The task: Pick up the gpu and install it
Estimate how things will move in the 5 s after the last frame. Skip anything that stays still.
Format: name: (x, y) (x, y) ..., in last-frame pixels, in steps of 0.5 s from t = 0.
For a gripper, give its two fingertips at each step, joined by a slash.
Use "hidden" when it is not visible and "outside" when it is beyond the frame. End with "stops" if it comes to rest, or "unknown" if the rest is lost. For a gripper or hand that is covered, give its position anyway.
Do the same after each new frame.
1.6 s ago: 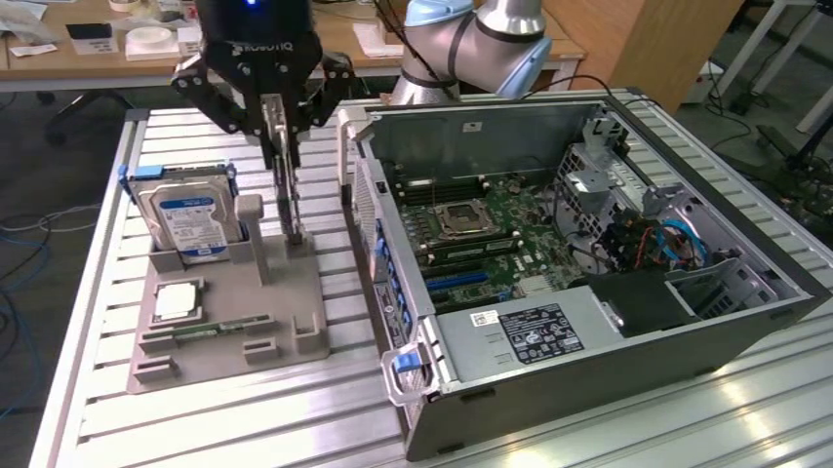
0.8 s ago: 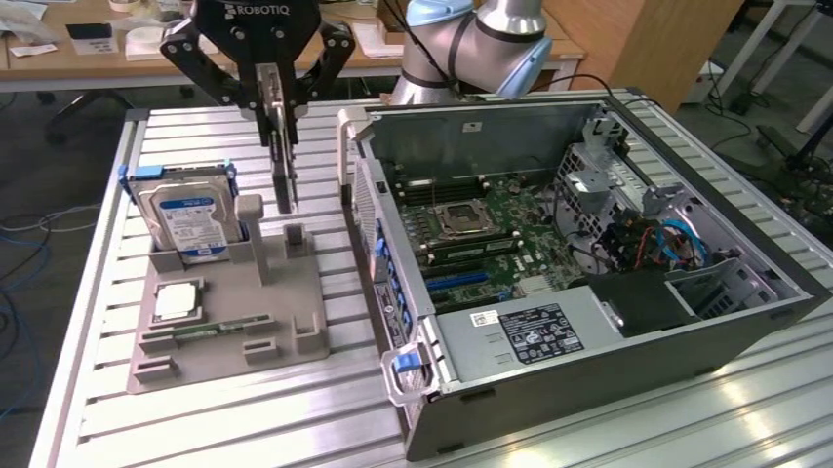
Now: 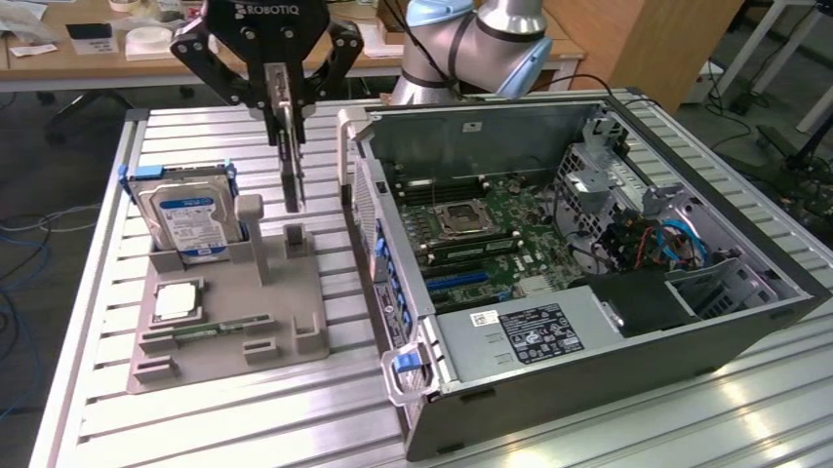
graphics card: (286, 147) (302, 145) (319, 144) (343, 142) (364, 140) (384, 139) (402, 138) (420, 137) (438, 135) (458, 133) (476, 132)
gripper: (295, 139)/(275, 140) (309, 137)/(290, 139) (326, 136)/(307, 137) (346, 134)/(327, 135) (365, 132)/(347, 133) (385, 130)/(367, 131) (404, 128)/(386, 130) (424, 127)/(407, 128) (443, 125)/(426, 126) (461, 123)/(445, 124) (482, 122)/(466, 123)

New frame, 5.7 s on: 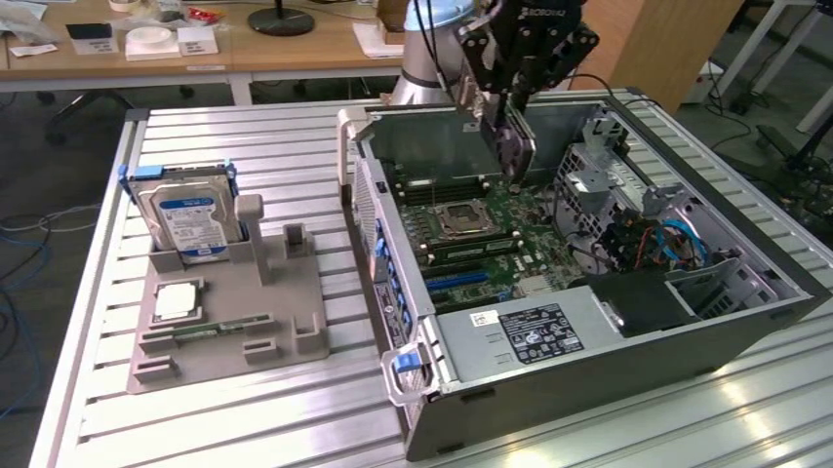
graphics card: (504, 129) (524, 127) (544, 124) (563, 122) (580, 120) (588, 119) (595, 118) (601, 117) stops
gripper: (510, 120)/(495, 120) (529, 118)/(515, 119) (548, 117)/(534, 118) (566, 115)/(553, 116) (584, 114)/(570, 115) (600, 113)/(587, 114) (612, 112)/(600, 113) stops

